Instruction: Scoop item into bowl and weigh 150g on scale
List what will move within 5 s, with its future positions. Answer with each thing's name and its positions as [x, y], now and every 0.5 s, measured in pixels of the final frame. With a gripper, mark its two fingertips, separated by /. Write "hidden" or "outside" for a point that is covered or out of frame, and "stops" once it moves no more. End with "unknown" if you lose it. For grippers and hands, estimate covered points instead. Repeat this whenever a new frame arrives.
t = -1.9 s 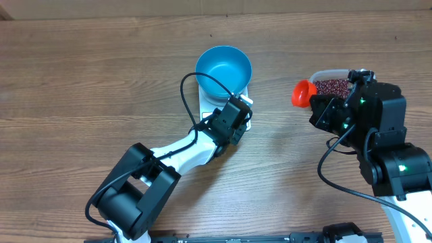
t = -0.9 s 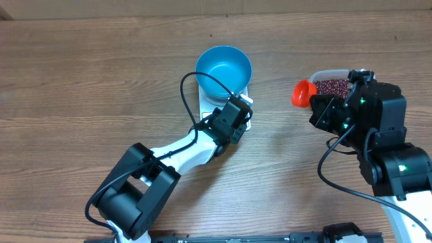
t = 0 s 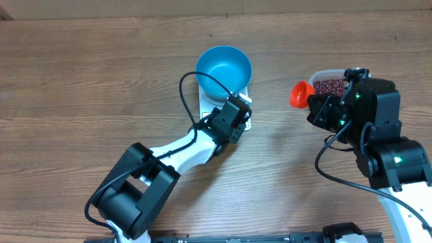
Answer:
robot's left gripper: [230, 117]/[230, 117] [230, 116]/[230, 117] [230, 116]/[230, 116] [229, 118]/[229, 118] [220, 117]/[224, 119] [185, 109]/[221, 125] [167, 113]/[204, 128] [168, 112]/[205, 128] [172, 114]/[208, 129] [173, 118]/[208, 139] [157, 119]/[196, 141]

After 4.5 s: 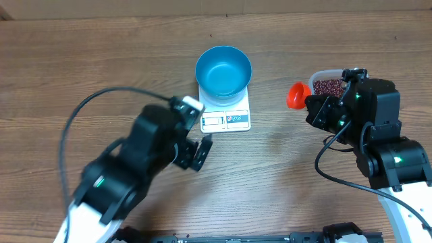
orange measuring scoop: [301, 97] [301, 97] [301, 97] [301, 97] [308, 94] [317, 90] [326, 86] [347, 87] [355, 90] [354, 90] [348, 90]
robot's left gripper: [173, 118]/[208, 139] [157, 119]/[196, 141] [160, 119]/[198, 141] [163, 112]/[202, 130] [171, 111]/[208, 126] stops
robot's right gripper: [308, 101]/[308, 101] [308, 101]/[308, 101] [308, 102]/[308, 102] [308, 101]/[308, 101] [308, 100]/[308, 100] [308, 99]/[308, 99] [326, 93]/[326, 93] [352, 88]/[352, 88] [360, 88]/[360, 88] [356, 91]/[356, 91] [344, 93]/[344, 93]

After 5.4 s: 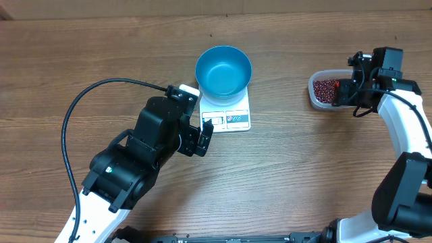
orange measuring scoop: [344, 90] [341, 90] [336, 91] [335, 93] [334, 93] [333, 92] [334, 92] [335, 88] [336, 83] [335, 78] [322, 74]
robot's right gripper: [339, 94]/[339, 94] [336, 94]/[336, 94] [331, 94]/[331, 94] [335, 94]/[335, 94] [334, 95]/[334, 95] [339, 97]/[339, 97] [343, 97]/[343, 97] [348, 93]/[348, 93] [348, 90]/[348, 90] [349, 85]/[349, 85] [341, 82]/[341, 82]

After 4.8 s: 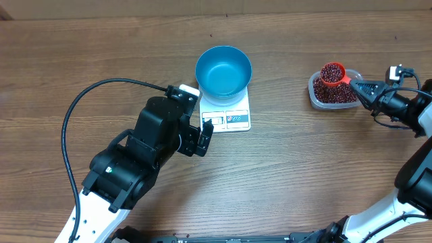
orange measuring scoop: [335, 75] [302, 73] [266, 71] [236, 70] [227, 63] [228, 60] [230, 58] [230, 56] [249, 60] [296, 71] [342, 81]
robot's right gripper: [349, 84]/[349, 84] [316, 81]/[316, 81] [282, 74]/[282, 74] [252, 72]/[252, 72] [243, 64]/[243, 64] [245, 63]/[245, 63] [245, 66]/[245, 66] [245, 63]/[245, 63] [247, 56]/[247, 56] [302, 50]/[302, 50] [350, 83]/[350, 83]

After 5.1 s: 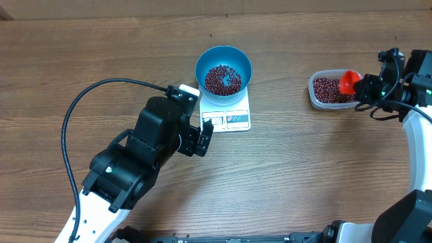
orange measuring scoop: [352, 83] [360, 89] [352, 91] [341, 92] [333, 92] [331, 92] [329, 91] [332, 91] [337, 90] [340, 88] [340, 83]
robot's right gripper: [356, 87]/[356, 87] [364, 94]/[364, 94] [356, 95]/[356, 95] [337, 95]/[337, 95] [328, 96]/[328, 96] [328, 97]/[328, 97] [328, 100]/[328, 100] [338, 100]/[338, 100] [344, 98]/[344, 98] [348, 99]/[348, 99] [348, 92]/[348, 92]

